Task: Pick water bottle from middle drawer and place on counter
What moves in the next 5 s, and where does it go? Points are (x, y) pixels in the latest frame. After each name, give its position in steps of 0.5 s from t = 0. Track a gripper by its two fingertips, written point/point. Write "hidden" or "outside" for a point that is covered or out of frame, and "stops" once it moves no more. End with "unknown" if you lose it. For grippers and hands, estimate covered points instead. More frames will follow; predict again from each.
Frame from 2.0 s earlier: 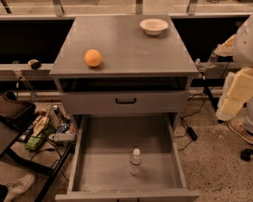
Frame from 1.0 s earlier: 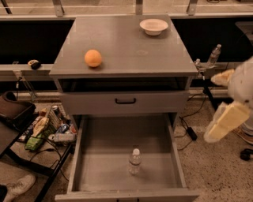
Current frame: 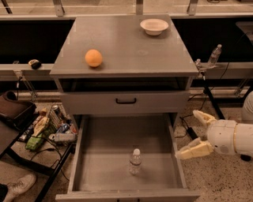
clear plastic water bottle: (135, 162) (135, 162) (135, 162) (135, 162) (135, 162) (135, 162) (135, 162) (135, 162) (133, 162) (131, 159) (130, 159)
white gripper with yellow fingers: (176, 156)/(193, 112) (169, 157)/(186, 115) (156, 159)/(174, 119) (148, 162)/(163, 125) (140, 165)/(153, 131) (138, 167)/(151, 132) (133, 172)/(144, 136) (127, 174)/(136, 141) (122, 166)/(128, 148) (121, 161)/(126, 148) (122, 159)/(126, 149)

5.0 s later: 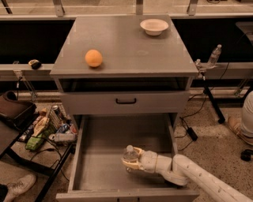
clear plastic water bottle: (130, 159) (134, 144) (138, 128) (143, 110) (150, 85) (151, 77) (148, 52) (143, 27) (137, 19) (131, 11) (125, 12)
white gripper with yellow fingers: (122, 159)/(126, 149) (125, 144)/(130, 133) (128, 128)/(133, 118) (132, 109)/(138, 99) (138, 83)/(145, 74) (138, 76)/(146, 66) (135, 50)/(143, 41) (130, 24)/(139, 17) (125, 16)/(133, 10) (120, 7)/(128, 2) (115, 8)/(123, 3)

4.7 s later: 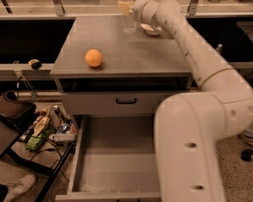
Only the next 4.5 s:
clear plastic water bottle: (129, 9) (123, 13) (118, 18) (113, 20) stops
white gripper with yellow fingers: (119, 4)/(126, 0) (113, 9)/(121, 4) (108, 14)/(115, 9) (104, 17)/(111, 11) (104, 17)/(111, 11) (100, 21)/(112, 11) (96, 23)/(114, 11) (96, 24)/(119, 9) (109, 23)/(131, 5) (125, 23)/(147, 1)

